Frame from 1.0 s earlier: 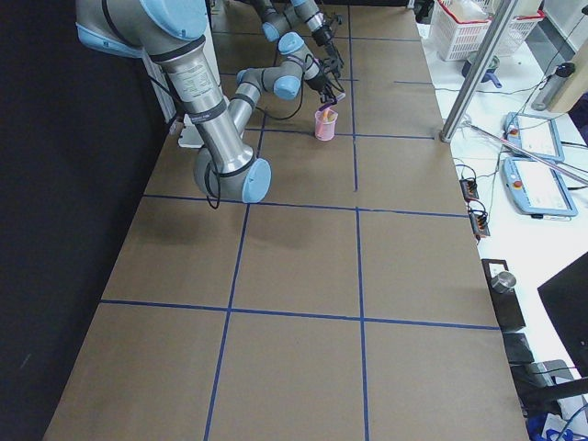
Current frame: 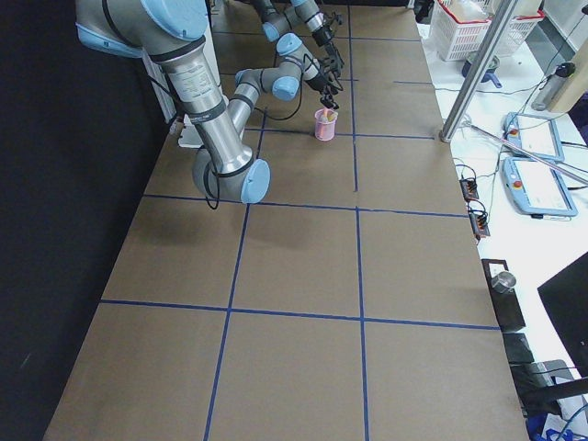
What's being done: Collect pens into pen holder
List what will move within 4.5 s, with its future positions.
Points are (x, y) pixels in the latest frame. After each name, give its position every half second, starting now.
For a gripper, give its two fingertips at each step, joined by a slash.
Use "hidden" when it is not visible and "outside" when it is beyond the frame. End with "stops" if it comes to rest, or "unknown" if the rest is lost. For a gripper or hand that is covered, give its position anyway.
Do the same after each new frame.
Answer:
robot's left gripper: (343, 64)/(342, 67) (347, 58)/(344, 63) (354, 32)/(350, 41) (355, 1)/(349, 11) outside outside stops
robot's right gripper: (337, 94)/(337, 108) (342, 100)/(343, 114) (355, 127)/(355, 143) (358, 165)/(360, 182) (349, 227)/(353, 249) (331, 273)/(336, 305) (324, 282)/(328, 315) stops

